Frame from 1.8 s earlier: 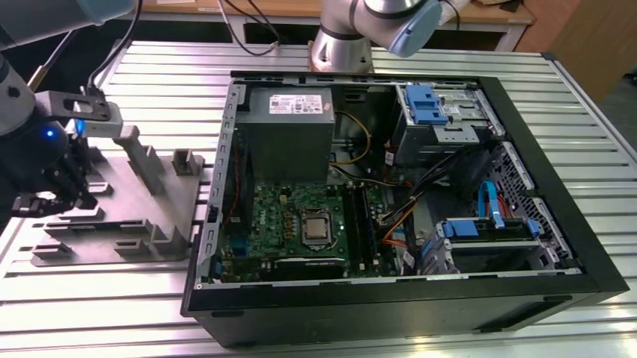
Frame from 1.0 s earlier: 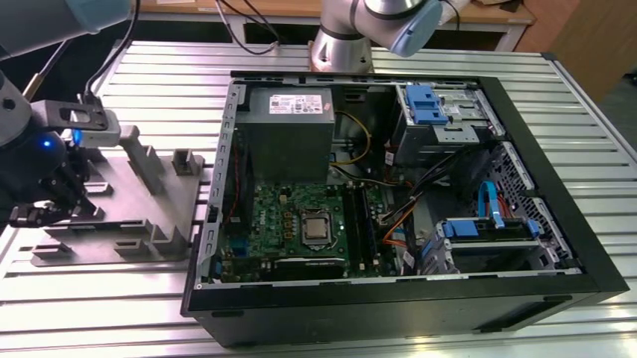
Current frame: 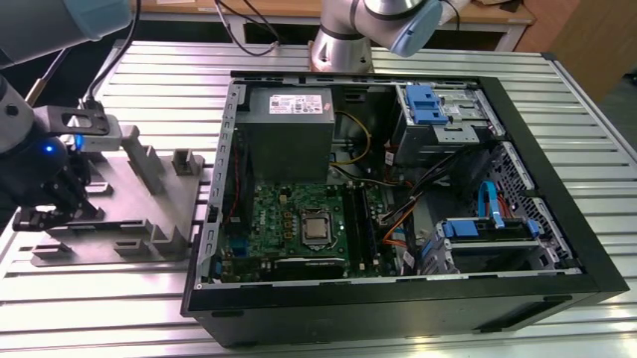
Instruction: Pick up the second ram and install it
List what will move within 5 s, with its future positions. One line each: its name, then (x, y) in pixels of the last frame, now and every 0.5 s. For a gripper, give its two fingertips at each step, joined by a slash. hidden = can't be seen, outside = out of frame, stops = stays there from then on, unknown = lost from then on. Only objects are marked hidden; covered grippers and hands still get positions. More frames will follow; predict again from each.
gripper: (87, 215)/(87, 215) (88, 216)/(88, 216) (88, 216)/(88, 216) (88, 216)/(88, 216) (91, 210)/(85, 222) (91, 208)/(84, 225) (85, 211)/(77, 228) stops

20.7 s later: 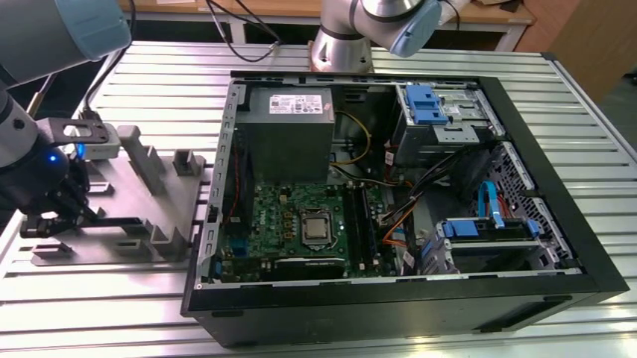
RAM stick: (89, 224) (85, 221) (82, 218) (78, 214) (74, 208) (68, 202) (63, 196) (57, 189) (50, 181) (43, 173) (37, 165)
gripper: (88, 221)/(87, 222) (86, 219)/(86, 220) (82, 215)/(82, 216) (78, 211)/(77, 212) (72, 205)/(71, 206) (66, 199)/(65, 200) (60, 192)/(59, 194) (54, 186)/(53, 187) (46, 178)/(45, 179) (39, 171)/(38, 172) (31, 163)/(30, 164)

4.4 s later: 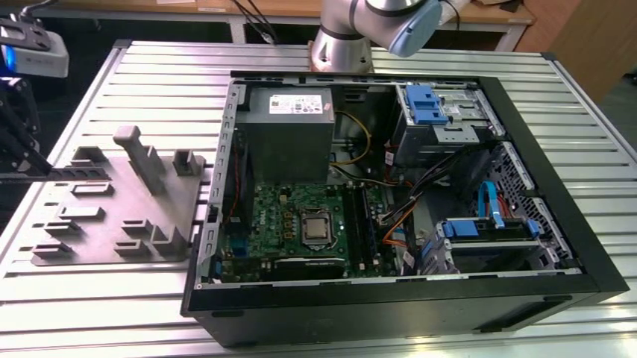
RAM stick: (45, 175) (38, 167) (31, 159) (23, 151) (16, 143) (12, 137) (11, 135) (14, 135) (29, 135) (45, 135) (60, 135)
gripper: (40, 172)/(40, 174) (32, 165)/(32, 166) (24, 156)/(23, 157) (14, 146)/(13, 147) (6, 137)/(5, 138) outside outside (0, 130)/outside (10, 130)/(9, 131) (27, 130)/(27, 131) (47, 130)/(46, 131)

